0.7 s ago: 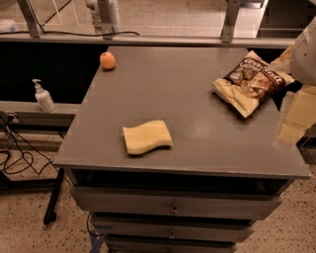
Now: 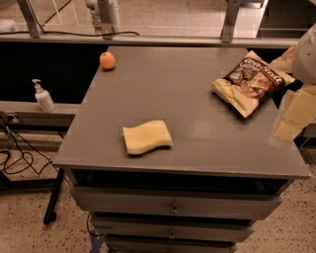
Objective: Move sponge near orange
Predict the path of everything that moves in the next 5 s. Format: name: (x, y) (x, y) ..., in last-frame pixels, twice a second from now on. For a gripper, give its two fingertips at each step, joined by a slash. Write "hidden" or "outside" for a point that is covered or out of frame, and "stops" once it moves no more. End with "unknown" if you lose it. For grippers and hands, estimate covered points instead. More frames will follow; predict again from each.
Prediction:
yellow sponge: (147, 137) (147, 137) (147, 137) (147, 137) (147, 137) (147, 136) (149, 129) (150, 121) (151, 112) (153, 99) (154, 76)
robot gripper: (276, 143)/(271, 65) (242, 144)/(243, 74) (208, 145)/(215, 84) (186, 152)/(196, 95) (168, 155)/(179, 105) (155, 150)/(164, 114) (154, 136)/(161, 113) (155, 127)/(162, 106) (156, 118)/(163, 98) (158, 105)/(165, 85) (159, 82)/(166, 65)

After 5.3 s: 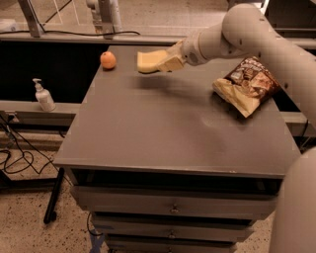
yellow sponge: (154, 62) (147, 61) (140, 61) (138, 61) stops
robot gripper: (159, 67)/(165, 52) (151, 66)/(157, 52) (144, 65)/(148, 53) (142, 65)/(147, 53) (141, 65)/(147, 53) (140, 66)/(147, 52) (138, 71)/(150, 49) (138, 74)/(155, 45) (142, 72)/(162, 42) (163, 60)/(189, 25) (185, 52)/(218, 7)

